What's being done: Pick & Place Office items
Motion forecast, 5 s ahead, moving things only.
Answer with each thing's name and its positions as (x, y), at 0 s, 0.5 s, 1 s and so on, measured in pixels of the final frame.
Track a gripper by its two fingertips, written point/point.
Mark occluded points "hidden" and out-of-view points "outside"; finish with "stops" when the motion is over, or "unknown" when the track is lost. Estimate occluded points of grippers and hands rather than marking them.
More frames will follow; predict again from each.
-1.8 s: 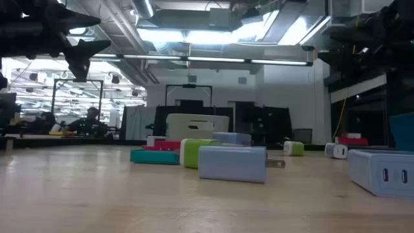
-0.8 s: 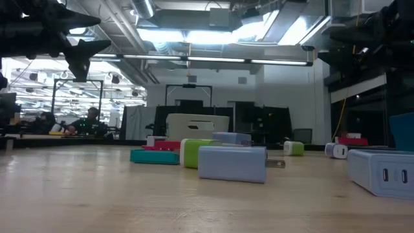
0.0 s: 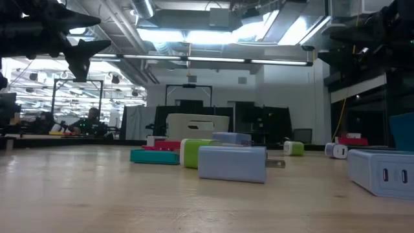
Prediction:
robot's left gripper: (110, 43)/(100, 23) (110, 43)/(100, 23) (111, 43)/(100, 23) (113, 44)/(105, 25) (105, 6)/outside (106, 20)/(100, 0) (106, 23)/(100, 3) (105, 21)/(99, 0) (102, 11)/outside (94, 7)/outside outside
robot's right gripper: (331, 33)/(320, 53) (331, 33)/(320, 53) (324, 29)/(319, 51) (325, 32)/(323, 56) (308, 26)/(308, 49) (292, 27)/(299, 46) (290, 22)/(296, 42) (289, 29)/(295, 49) (284, 15)/(287, 36) outside/(283, 14) outside/(259, 0)

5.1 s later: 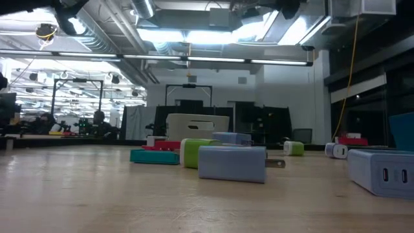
robot's left gripper: outside (92, 6)/outside (100, 28)/(107, 23) (101, 30)/(108, 24) (99, 33)/(107, 28) (97, 38)/(105, 34) (94, 42)/(102, 38) (86, 48)/(96, 45) (85, 48)/(96, 46) (89, 52)/(99, 49) (94, 59)/(105, 54)
robot's right gripper: outside/(259, 2) (258, 31)/(277, 39) (282, 94)/(305, 93) (306, 125)/(342, 120) (319, 137)/(353, 130) (322, 157)/(357, 154) (322, 160)/(352, 156) (321, 158)/(347, 155) (320, 158)/(337, 156) (319, 161)/(335, 156) (321, 161)/(334, 158)

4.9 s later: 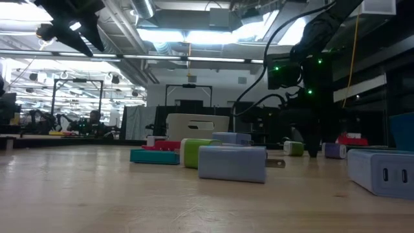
small purple and white charger: (334, 151) (335, 151) (331, 148) (313, 135) (301, 99) (298, 30) hidden hidden hidden hidden hidden
robot's left gripper: (93, 58)/(104, 53) (97, 60)/(107, 55) (97, 60)/(108, 55) (97, 60)/(108, 56) (105, 56)/(114, 51) (105, 56)/(114, 51) (106, 56)/(114, 51) (111, 55)/(120, 50) (113, 59)/(122, 55) (118, 65)/(127, 60) (121, 73)/(131, 68)
robot's right gripper: (320, 161)/(333, 158) (336, 162)/(348, 157) (341, 162)/(352, 158) (339, 160)/(346, 158) (276, 85)/(284, 92) (297, 22)/(307, 36) outside outside (318, 49)/(351, 67) (277, 82)/(284, 88) (292, 112)/(290, 118)

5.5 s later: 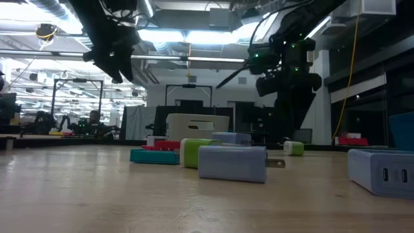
green and white charger: (294, 148) (294, 148) (294, 148) (293, 148) (271, 107) (249, 36) (296, 5) hidden hidden hidden hidden
robot's left gripper: (122, 84)/(131, 82) (131, 93)/(140, 93) (136, 92)/(144, 92) (136, 92)/(144, 92) (143, 90)/(152, 88) (153, 87)/(160, 84) (165, 80)/(169, 74) (166, 79)/(169, 72) (171, 79)/(174, 72) (175, 76)/(176, 66) (180, 75)/(170, 62)
robot's right gripper: (298, 129)/(292, 134) (300, 143)/(294, 145) (294, 152)/(289, 153) (292, 154)/(290, 154) (252, 117)/(254, 125) (241, 22)/(240, 40) outside/(290, 15) outside outside outside outside

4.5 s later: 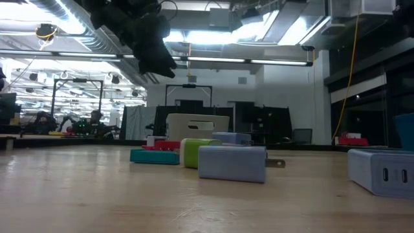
green and white charger: (201, 153) (201, 153) (201, 153) (202, 153) (204, 151) (243, 102) (298, 32) hidden hidden hidden hidden
robot's left gripper: (175, 76)/(176, 66) (180, 75)/(170, 62) (187, 104)/(167, 94) (213, 99)/(192, 92) (219, 158)/(202, 158) (258, 105)/(254, 95) (337, 49)/(341, 35) outside outside outside outside
robot's right gripper: outside outside (368, 41)/outside outside/(335, 13) outside/(335, 6) outside outside outside outside outside outside

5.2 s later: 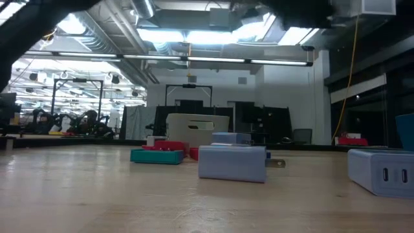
lavender block charger: (232, 140) (232, 140) (232, 140) (232, 140) (232, 140) (232, 140) (230, 136) (245, 65) (332, 21) hidden hidden
robot's left gripper: (328, 21)/(329, 9) (190, 9)/outside (118, 4)/outside (63, 24)/(63, 7) (50, 38)/(45, 19) (46, 38)/(39, 19) (48, 37)/(42, 18) (54, 34)/(49, 15) (55, 32)/(47, 14) (56, 24)/(44, 3) (56, 25)/(44, 3)
robot's right gripper: outside outside (234, 23)/(247, 39) (213, 76)/(230, 84) (216, 108)/(235, 116) (217, 137)/(240, 140) (222, 141)/(237, 144) (228, 60)/(242, 72) (321, 0)/(338, 21) outside outside

